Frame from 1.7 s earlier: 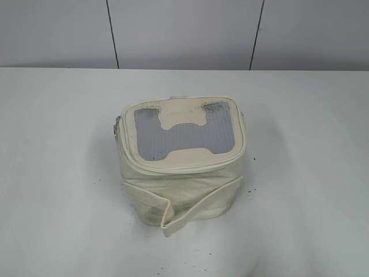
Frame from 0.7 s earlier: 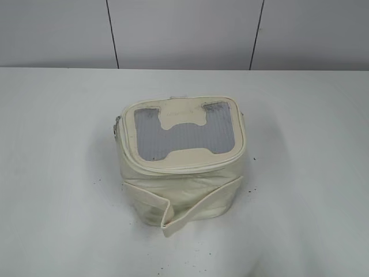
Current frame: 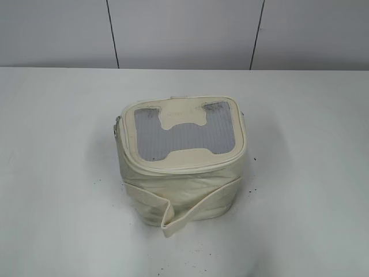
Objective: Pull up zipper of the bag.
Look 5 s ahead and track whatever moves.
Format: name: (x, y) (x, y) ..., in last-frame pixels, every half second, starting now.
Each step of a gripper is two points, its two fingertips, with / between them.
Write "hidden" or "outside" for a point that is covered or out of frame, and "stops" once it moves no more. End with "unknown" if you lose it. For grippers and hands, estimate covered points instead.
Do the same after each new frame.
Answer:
robot's left gripper: outside (7, 95)/(21, 93) (58, 108)/(71, 106) (77, 102)/(90, 99) (82, 114)/(94, 112) (81, 116)/(92, 114) (76, 116)/(90, 121) (83, 127)/(90, 149) (100, 118)/(105, 143) (105, 112)/(110, 137) (107, 132)/(107, 134)
robot's right gripper: outside (343, 120)/outside (220, 63)/(234, 47) (159, 69)/(169, 59) (147, 97)/(157, 87) (152, 110)/(161, 101) (155, 109)/(156, 108) stops

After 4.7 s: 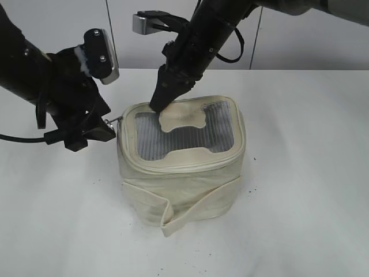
cream bag with mesh lid: (182, 161) (181, 161) (179, 161) (179, 161) (179, 160) (181, 158) (184, 154) (187, 150) (189, 146) (191, 144) (192, 141)
metal ring zipper pull: (111, 126) (111, 130) (107, 136) (104, 147) (112, 163) (152, 189) (164, 180) (167, 162) (179, 154) (199, 152) (219, 150)
robot's left gripper: (107, 114)/(111, 136) (105, 134)/(105, 135) (100, 144)/(100, 144) (93, 157)/(93, 157) (102, 182)/(102, 182) (148, 224)/(148, 224) (208, 207)/(209, 207) (190, 183)/(190, 183) (154, 162)/(154, 162) (197, 196)/(197, 196) (226, 170)/(227, 170)
robot's right gripper: (155, 109)/(156, 108) (156, 109)/(156, 109) (153, 110)/(154, 110) (152, 109)/(152, 109) (151, 104)/(151, 104) (151, 104)/(152, 104) (155, 105)/(156, 104) (158, 101)/(158, 101) (159, 90)/(160, 89) stops

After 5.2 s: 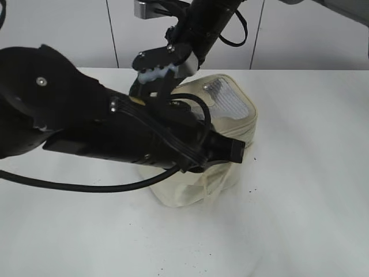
cream bag with mesh lid: (193, 140) (193, 140) (193, 140) (192, 140) (192, 141) (192, 141) (192, 141) (193, 141) (199, 146) stops
metal ring zipper pull: (228, 149) (236, 148) (227, 154) (214, 160) (214, 161) (213, 163) (213, 164) (214, 166) (205, 185) (204, 183) (204, 181)
robot's left gripper: (229, 155)/(229, 155) (237, 146)/(237, 146) (231, 161)/(233, 161) (173, 91)/(197, 97) (152, 55)/(173, 57) (174, 63)/(192, 66) (196, 68)/(213, 70) (202, 86)/(216, 89) (221, 97)/(222, 98) (228, 100)/(229, 101) (228, 96)/(229, 97)
robot's right gripper: (160, 90)/(161, 90) (159, 89)/(160, 89) (158, 89)/(161, 88) (154, 71)/(172, 67) (211, 43)/(230, 41) (261, 39)/(278, 39) (282, 100)/(299, 100) (292, 130)/(311, 130) (286, 148)/(304, 147) (279, 138)/(293, 133) (256, 138)/(267, 130)

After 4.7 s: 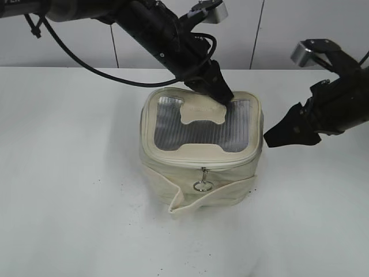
metal ring zipper pull: hidden hidden hidden (268, 137) (272, 136) (275, 134) (278, 133) hidden hidden hidden hidden
robot's right gripper: (269, 140)/(282, 134) (254, 130)/(263, 124) (259, 132)/(259, 132) (270, 140)/(270, 140) (291, 140)/(291, 140) (285, 145)/(285, 145) (289, 150)/(289, 150) (289, 142)/(292, 140) (270, 152)/(285, 139) (253, 139)/(264, 131) (264, 139)/(264, 139)

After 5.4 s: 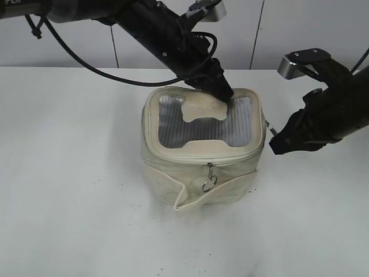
metal ring zipper pull: (210, 179) (208, 179) (199, 176) (192, 174) (194, 176) (197, 178) (197, 179) (202, 178) stops
metal ring zipper pull: (275, 134) (270, 156) (235, 173) (206, 176) (209, 178) (212, 180) stops
robot's left gripper: (228, 94)/(229, 95) (230, 94)/(232, 95) (231, 95)/(232, 95) (228, 97)/(229, 98) (227, 93)/(229, 94) (194, 65)/(203, 70) (122, 10)/(135, 17) (20, 39)/(35, 49) outside outside outside
robot's right gripper: (275, 150)/(275, 150) (283, 172)/(284, 172) (232, 192)/(232, 192) (191, 191)/(192, 190) (204, 175)/(228, 162) (283, 154)/(320, 144) outside outside outside stops

